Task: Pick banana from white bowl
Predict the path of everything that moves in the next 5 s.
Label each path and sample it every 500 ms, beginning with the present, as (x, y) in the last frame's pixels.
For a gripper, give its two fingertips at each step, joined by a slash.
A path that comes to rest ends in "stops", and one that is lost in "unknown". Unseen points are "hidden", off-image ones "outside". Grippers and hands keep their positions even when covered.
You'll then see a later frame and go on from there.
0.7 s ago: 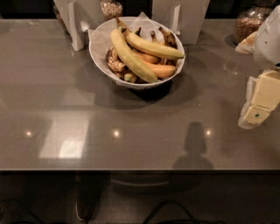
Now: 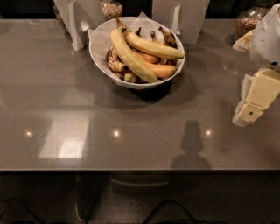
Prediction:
robot gripper: (239, 123)/(235, 47) (211, 111)/(216, 39) (184, 100)/(196, 32) (160, 92)/(179, 27) (142, 92)/(164, 27) (125, 91)/(150, 27) (102, 91)/(133, 28) (98, 83)/(132, 26) (102, 76)/(137, 27) (108, 73)/(142, 30) (113, 73)/(146, 35)

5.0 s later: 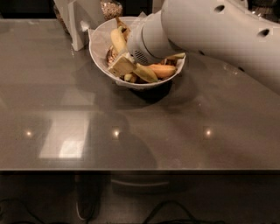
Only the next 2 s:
robot gripper: (113, 73)/(146, 35) (116, 73)/(146, 38) (117, 72)/(143, 42) (119, 70)/(138, 48) (121, 67)/(133, 54)

